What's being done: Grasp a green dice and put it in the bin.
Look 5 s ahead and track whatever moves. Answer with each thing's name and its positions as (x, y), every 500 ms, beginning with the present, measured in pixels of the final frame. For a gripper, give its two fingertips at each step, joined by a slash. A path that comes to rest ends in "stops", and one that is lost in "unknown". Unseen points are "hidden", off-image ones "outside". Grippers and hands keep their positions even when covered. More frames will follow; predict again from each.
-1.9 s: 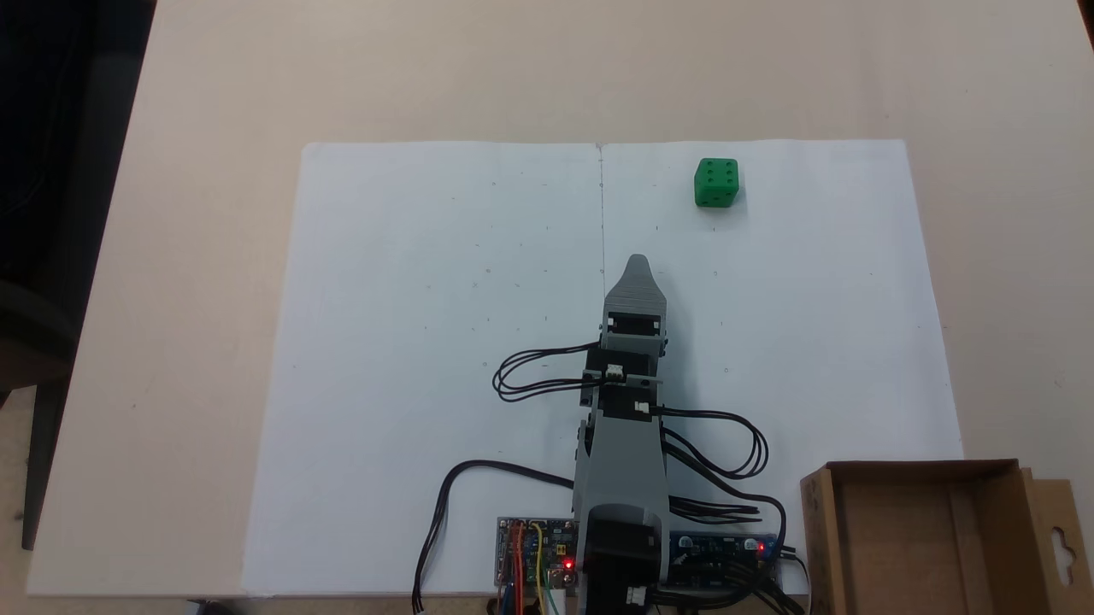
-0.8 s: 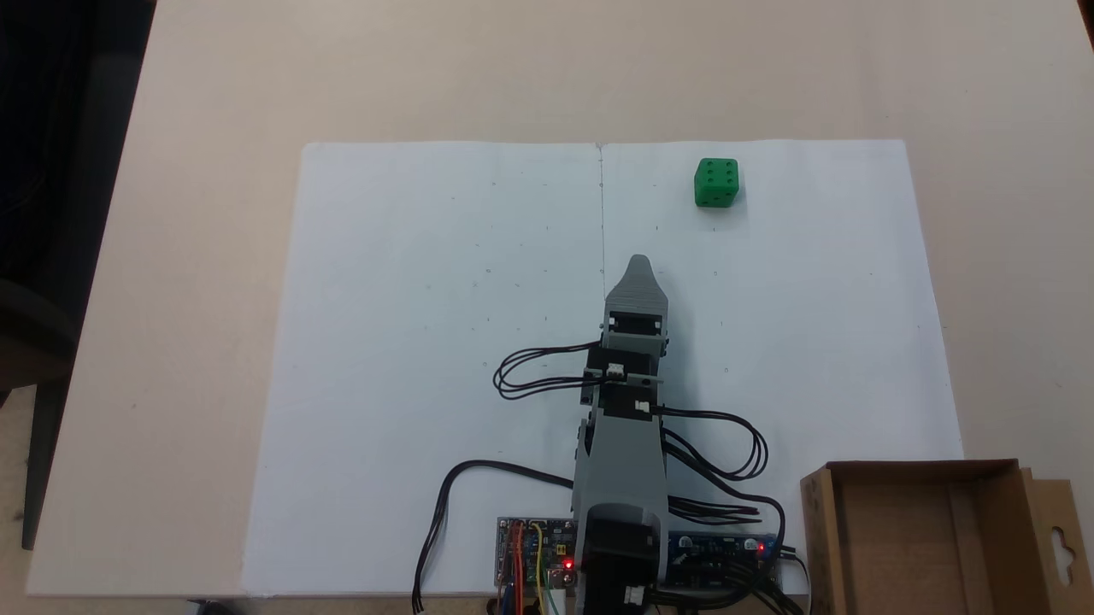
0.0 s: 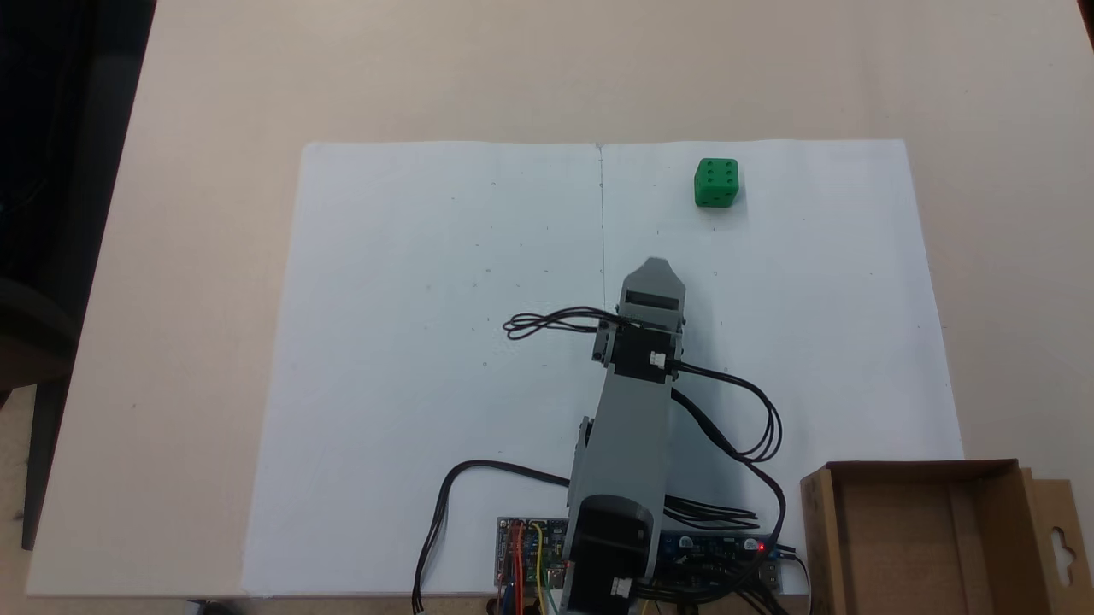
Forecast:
gripper: (652, 251)/(640, 305) (669, 230)/(657, 286) (680, 158)/(677, 214) (686, 122)/(686, 178) (717, 125)/(717, 178) (724, 132)/(724, 183) (716, 135)/(718, 185) (709, 140)/(712, 189) (712, 144)/(715, 192) (716, 146)/(719, 194) (717, 160)/(720, 196)

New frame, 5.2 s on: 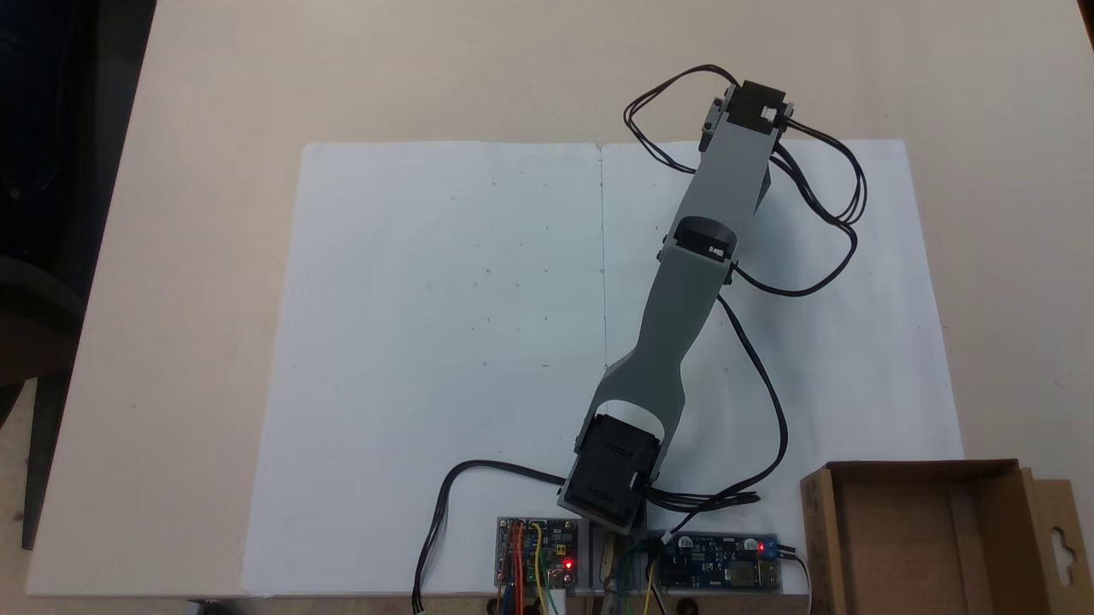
gripper: (717, 169)/(720, 196) (726, 166)/(728, 192) (833, 130)/(827, 162) (987, 231)/(965, 262) (1074, 397)/(1037, 419) (1041, 509)/(1001, 521) (1024, 517)/(975, 533) (1049, 513)/(983, 535) (1079, 333)/(1020, 384) (885, 104)/(852, 165) (681, 92)/(669, 151)

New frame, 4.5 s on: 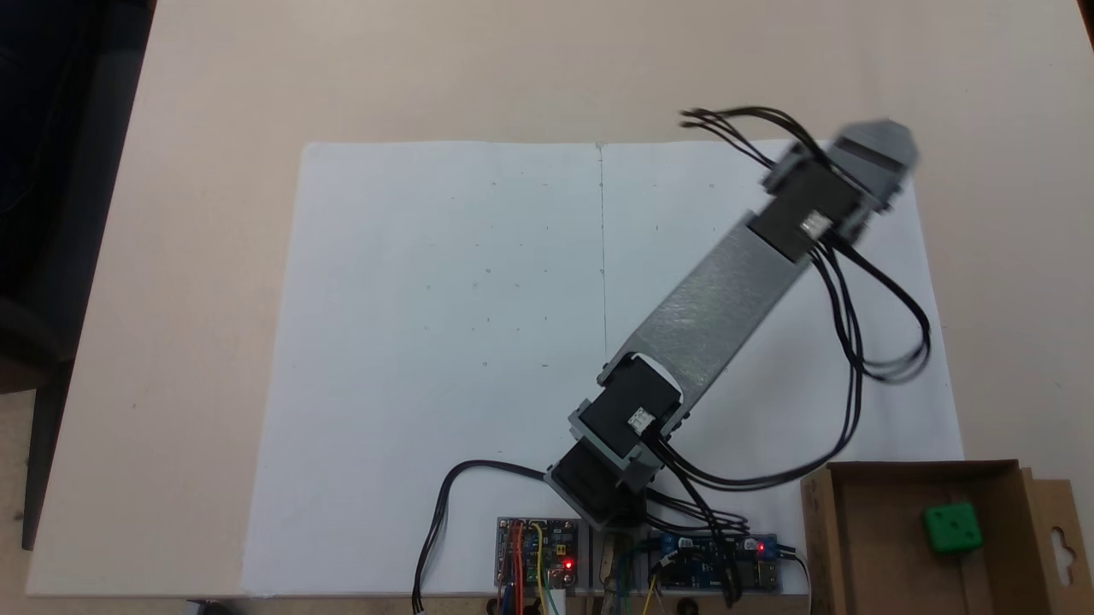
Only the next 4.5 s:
gripper: (885, 104)/(852, 165) (681, 92)/(669, 151) (642, 118)/(635, 172) (637, 156)/(630, 204) (623, 197)/(617, 235) stops

